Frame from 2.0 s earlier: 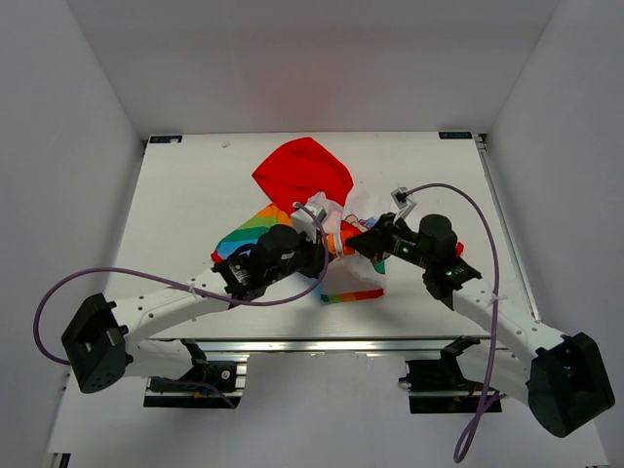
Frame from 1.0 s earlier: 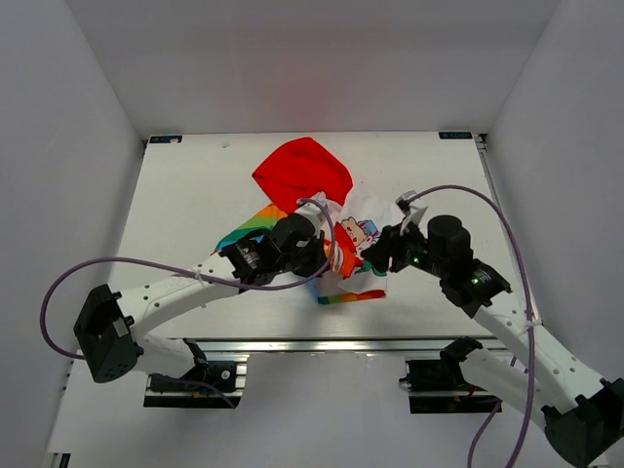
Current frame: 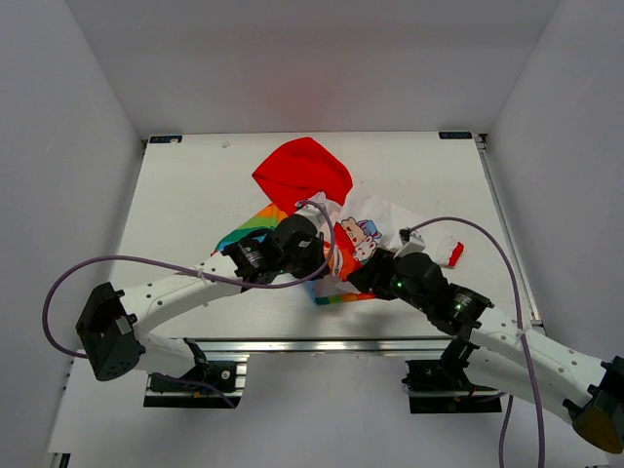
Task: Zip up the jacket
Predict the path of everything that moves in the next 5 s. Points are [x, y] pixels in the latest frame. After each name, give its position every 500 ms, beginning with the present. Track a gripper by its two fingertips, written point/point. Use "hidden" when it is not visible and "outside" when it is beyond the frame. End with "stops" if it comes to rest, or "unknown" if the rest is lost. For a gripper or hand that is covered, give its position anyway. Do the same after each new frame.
robot's left gripper: [329, 269]/[329, 269] [330, 268]/[330, 268] [331, 269]/[331, 269] [333, 273]/[333, 273] [336, 280]/[336, 280] [337, 281]/[337, 281] [341, 283]/[341, 283] [337, 280]/[337, 280] [334, 266]/[334, 266] stops
robot's right gripper: [348, 276]/[363, 279] [344, 269]/[356, 274] [344, 272]/[349, 273] [346, 266]/[346, 266] [347, 264]/[347, 264] [347, 260]/[347, 260] [351, 263]/[351, 263] [353, 252]/[361, 253] [353, 258]/[370, 247] [340, 294]/[353, 273] [334, 289]/[346, 269]

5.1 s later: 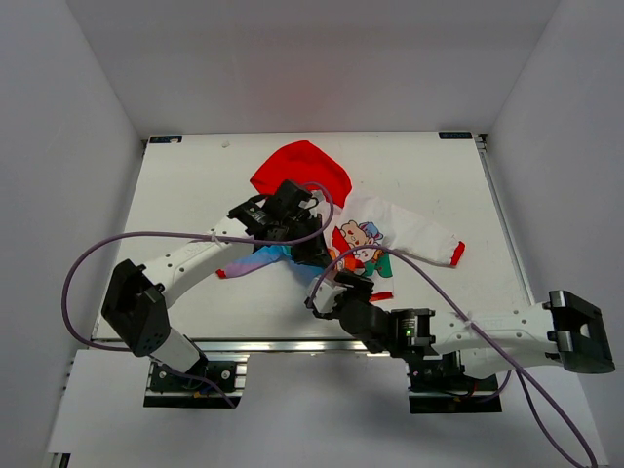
robot's left gripper: [333, 265]/[333, 265] [333, 266]/[333, 266] [332, 268]/[332, 268] [331, 269]/[331, 269] [332, 268]/[332, 268] [334, 266]/[334, 266] [331, 267]/[331, 267] [324, 275]/[324, 275] stops
robot's right gripper: [331, 288]/[343, 269] [336, 272]/[339, 268] [338, 275]/[338, 275] [337, 281]/[342, 274] [338, 286]/[343, 277] [339, 269]/[339, 269] [339, 271]/[339, 271] [338, 264]/[338, 264] [333, 269]/[333, 269] [332, 274]/[332, 273] [332, 277]/[332, 277]

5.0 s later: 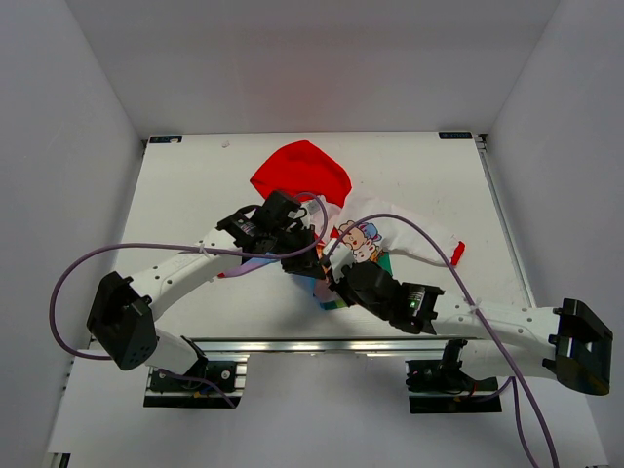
robot's left gripper: [324, 276]/[324, 276] [318, 281]/[318, 281] [315, 280]/[315, 280] [301, 260]/[327, 269] [303, 222]/[322, 252] [321, 234]/[333, 265] [323, 232]/[333, 255] [322, 234]/[329, 248] [325, 240]/[331, 255] [331, 244]/[333, 249] [333, 246]/[333, 248]
robot's right gripper: [332, 277]/[332, 277] [331, 270]/[331, 270] [327, 265]/[327, 265] [330, 259]/[330, 259] [340, 247]/[340, 247] [333, 244]/[333, 244] [335, 245]/[335, 245] [338, 241]/[338, 241] stops

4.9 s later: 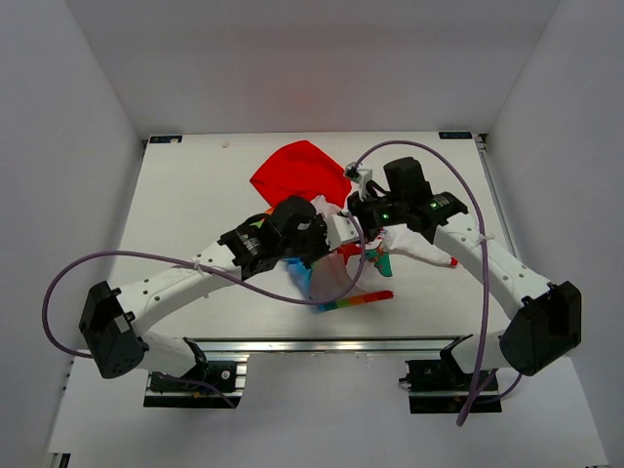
robot's left gripper: [332, 246]/[333, 249] [333, 249]/[333, 250] [323, 232]/[337, 262] [329, 237]/[335, 250] [332, 243]/[332, 243] [324, 246]/[324, 246] [329, 245]/[330, 248] [329, 246]/[329, 246] [325, 246]/[325, 246] [324, 244]/[324, 244] [324, 236]/[330, 246]

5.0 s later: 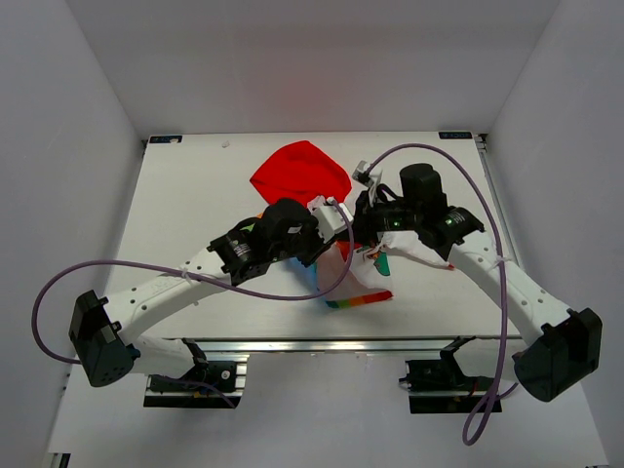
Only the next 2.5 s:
robot's left gripper: [324, 236]/[330, 245] [329, 243]/[329, 243] [324, 247]/[324, 247] [318, 263]/[318, 263] [303, 301]/[325, 319] [250, 248]/[283, 242]
robot's right gripper: [337, 235]/[337, 235] [334, 235]/[334, 235] [339, 210]/[339, 210] [335, 179]/[335, 179] [352, 167]/[376, 162] [403, 203]/[433, 208]

